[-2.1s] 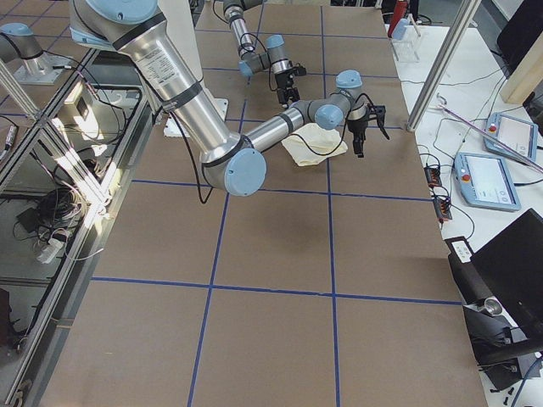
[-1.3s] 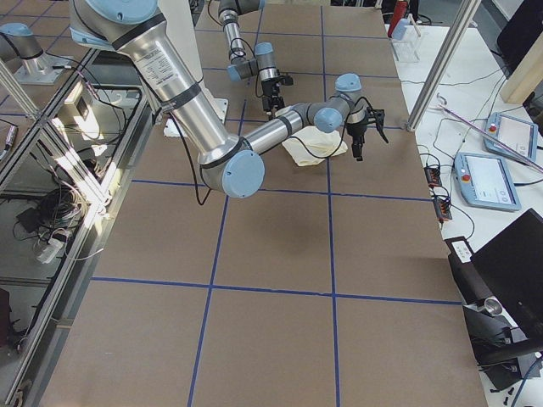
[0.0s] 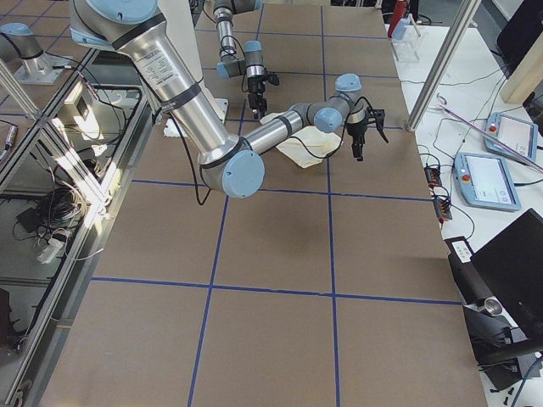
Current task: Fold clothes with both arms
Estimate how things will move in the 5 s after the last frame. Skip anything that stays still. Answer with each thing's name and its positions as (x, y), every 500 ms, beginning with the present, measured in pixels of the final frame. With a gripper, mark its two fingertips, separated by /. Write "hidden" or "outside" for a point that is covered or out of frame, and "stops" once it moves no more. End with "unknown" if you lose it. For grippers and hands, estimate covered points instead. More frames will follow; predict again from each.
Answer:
cream folded cloth: (303, 138) (303, 138) (305, 132) (307, 126) (307, 124) (307, 122) (307, 120) stops
robot's left gripper: (263, 122)/(256, 120) (263, 123)/(261, 122) (272, 114)/(272, 114) (290, 98)/(290, 98) (297, 89)/(294, 90) (311, 83)/(305, 84) (313, 90)/(311, 92) (305, 99)/(304, 100) (304, 101)/(304, 101) (308, 98)/(307, 99) (320, 84)/(318, 87)

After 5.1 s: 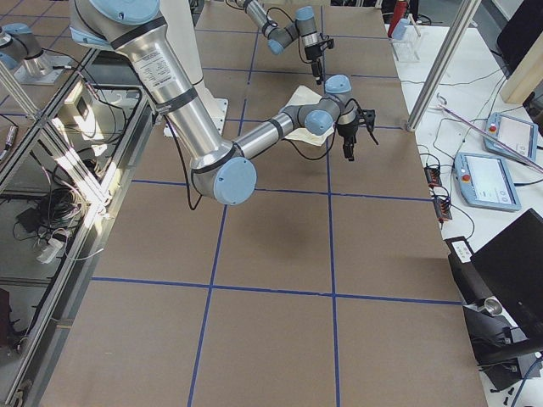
robot's left gripper: (321, 83)/(319, 86) (310, 90)/(310, 91) (302, 96)/(302, 98) (300, 95)/(301, 98) (306, 91)/(305, 95) (318, 76)/(316, 80) (320, 48)/(315, 56) (322, 13)/(314, 22) outside outside outside
robot's right gripper: (354, 144)/(352, 160) (354, 144)/(352, 160) (354, 144)/(352, 160) (354, 144)/(352, 160) (353, 144)/(351, 160) (344, 150)/(343, 167) (338, 180)/(340, 200) (325, 239)/(331, 266) (290, 271)/(289, 304) (269, 276)/(264, 308) (272, 268)/(270, 299)

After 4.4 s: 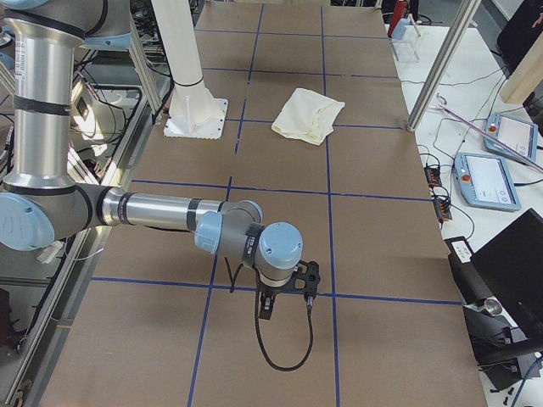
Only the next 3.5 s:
robot's right gripper: (271, 277)/(266, 309) (271, 271)/(268, 302) (274, 263)/(272, 294) stops

